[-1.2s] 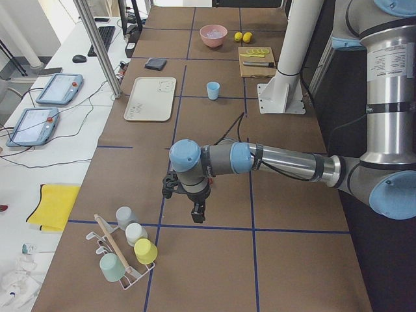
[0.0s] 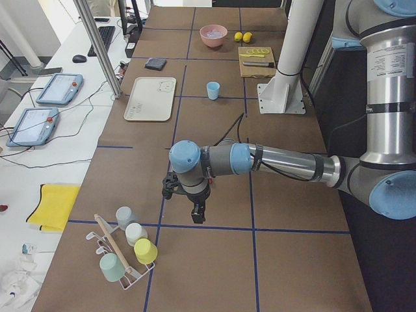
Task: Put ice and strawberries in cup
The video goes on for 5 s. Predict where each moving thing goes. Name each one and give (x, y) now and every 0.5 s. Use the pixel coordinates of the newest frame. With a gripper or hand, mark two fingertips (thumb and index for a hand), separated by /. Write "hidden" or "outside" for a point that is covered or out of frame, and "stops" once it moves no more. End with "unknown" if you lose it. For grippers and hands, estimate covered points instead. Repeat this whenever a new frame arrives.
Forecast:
clear ice cube: (215, 34) (215, 34) (215, 34) (215, 34) (215, 34) (216, 33) (216, 32) (215, 30) (213, 32) (211, 36) (209, 40)
hand on the left: outside outside outside outside outside outside (32, 8)/(31, 11) (24, 22)/(21, 26) (39, 34)/(39, 38) (60, 44)/(62, 48) (80, 54)/(85, 58)
robot's right gripper: (213, 6)/(209, 1) (212, 8)/(207, 4) (213, 17)/(209, 13) (215, 27)/(212, 22) (217, 31)/(214, 26) (217, 33)/(215, 28) (217, 33)/(215, 30) (216, 32)/(216, 30) (211, 23)/(211, 21) (206, 22)/(206, 21) (209, 44)/(209, 43)

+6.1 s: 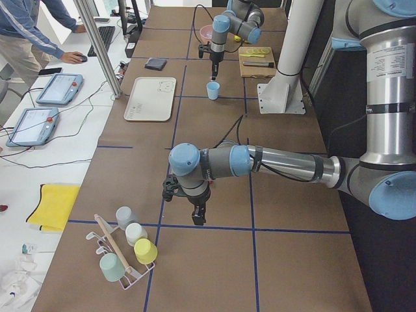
robot's right gripper: (214, 79)/(214, 77) (214, 85)/(214, 83) (214, 86)/(214, 80) (209, 78)/(209, 70) (203, 59)/(201, 51) (202, 35)/(198, 29) (208, 17)/(203, 12) (211, 14)/(207, 9) (210, 22)/(207, 17) (211, 31)/(208, 26) (212, 36)/(209, 30)

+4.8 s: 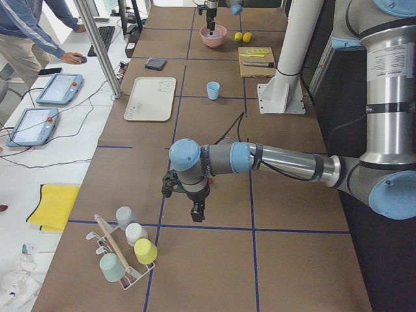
clear ice cube: (211, 35) (211, 35) (211, 35) (210, 30) (209, 34) (209, 43) (208, 52) (210, 63) (212, 73) (213, 83) hidden
hand on the left: (80, 54)/(85, 57) (80, 54)/(85, 57) (80, 54)/(85, 57) (80, 54)/(85, 57) (80, 54)/(85, 57) (80, 54)/(85, 57) (80, 54)/(85, 57) (78, 53)/(83, 57) (77, 52)/(80, 57) (72, 51)/(75, 56) (47, 51)/(48, 55)
hand on the right: (83, 31)/(88, 31) (83, 31)/(88, 31) (83, 31)/(88, 31) (84, 32)/(89, 33) (84, 32)/(88, 34) (83, 31)/(87, 34) (82, 31)/(86, 34) (82, 32)/(86, 34) (81, 33)/(87, 33) (79, 34)/(84, 34) (60, 41)/(64, 44)
robot's right gripper: (212, 35)/(209, 30) (212, 37)/(209, 32) (211, 36)/(210, 35) (211, 32)/(210, 30) (209, 24)/(208, 23) (204, 33)/(204, 31) (210, 57)/(210, 55) (213, 75)/(213, 73) (214, 82)/(213, 80) (214, 84)/(213, 78) (212, 82)/(212, 73)

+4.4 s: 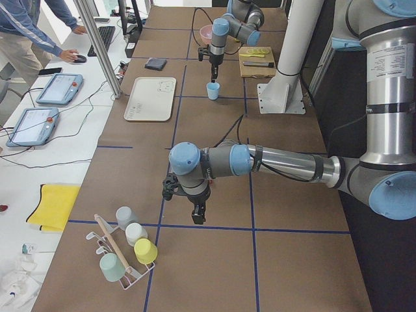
hand on the left: (76, 51)/(79, 57) (51, 51)/(52, 56) (27, 51)/(27, 55) outside outside outside outside outside outside outside (39, 67)/(42, 70)
hand on the right: (81, 33)/(87, 33) (63, 40)/(67, 42) (46, 46)/(47, 51) outside outside outside outside outside outside outside (44, 62)/(44, 67)
robot's right gripper: (214, 83)/(213, 79) (213, 83)/(212, 74) (209, 69)/(207, 61) (209, 47)/(205, 40) (213, 31)/(210, 26) (217, 26)/(214, 21) (216, 28)/(213, 23) (217, 34)/(214, 29) (216, 38)/(214, 33) stops

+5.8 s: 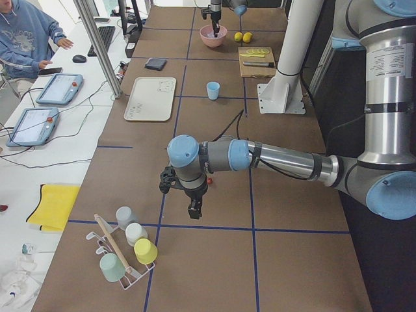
clear ice cube: (216, 36) (214, 31) (211, 26) (210, 26) (211, 46) (213, 65) (214, 75) hidden hidden hidden hidden
hand on the left: (47, 62)/(52, 62) (47, 62)/(52, 62) (47, 62)/(52, 62) (46, 61)/(51, 63) (45, 60)/(49, 63) (44, 59)/(46, 63) (40, 51)/(42, 57) (33, 38)/(36, 42) (26, 24)/(30, 28) (25, 20)/(31, 24) (28, 20)/(35, 24)
hand on the right: (66, 47)/(72, 45) (54, 35)/(58, 32) (42, 23)/(44, 18) (35, 12)/(35, 7) (42, 9)/(43, 5) (48, 6)/(50, 2) (52, 11)/(53, 9) (51, 24)/(53, 25) (50, 38)/(53, 41) (52, 42)/(55, 46) (55, 43)/(58, 46)
robot's left gripper: (199, 215)/(204, 192) (199, 215)/(204, 192) (199, 215)/(204, 192) (199, 215)/(204, 192) (199, 215)/(204, 192) (200, 216)/(205, 193) (200, 216)/(205, 193) (200, 216)/(205, 193) (199, 215)/(204, 193) (194, 209)/(200, 187) (182, 199)/(190, 178)
robot's right gripper: (217, 38)/(216, 36) (214, 31)/(213, 30) (209, 19)/(209, 17) (210, 26)/(209, 24) (214, 48)/(214, 47) (215, 67)/(215, 65) (213, 81)/(213, 79) (213, 84)/(213, 80) (212, 83)/(213, 75) (200, 69)/(199, 60) (195, 43)/(193, 37)

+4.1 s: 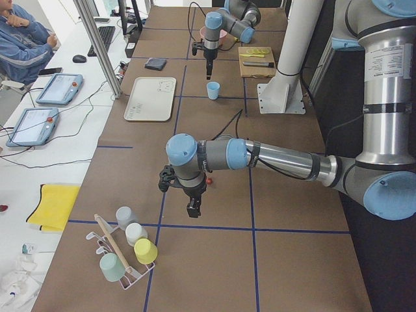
hand on the right: (50, 42)/(53, 46) (53, 42)/(56, 46) (56, 43)/(59, 46) (47, 33)/(49, 33) (36, 19)/(35, 16) (28, 10)/(25, 5) (23, 7)/(20, 3) stops
robot's left gripper: (199, 214)/(204, 192) (190, 206)/(197, 185) (178, 198)/(187, 177) (175, 192)/(184, 172) (174, 183)/(184, 164) (174, 175)/(183, 156) (179, 173)/(186, 155) (191, 180)/(196, 163) (200, 185)/(203, 168) (206, 188)/(210, 173) (208, 188)/(211, 174)
robot's right gripper: (210, 80)/(210, 72) (196, 62)/(195, 54) (197, 36)/(193, 29) (202, 15)/(197, 10) (211, 4)/outside (219, 0)/outside stops

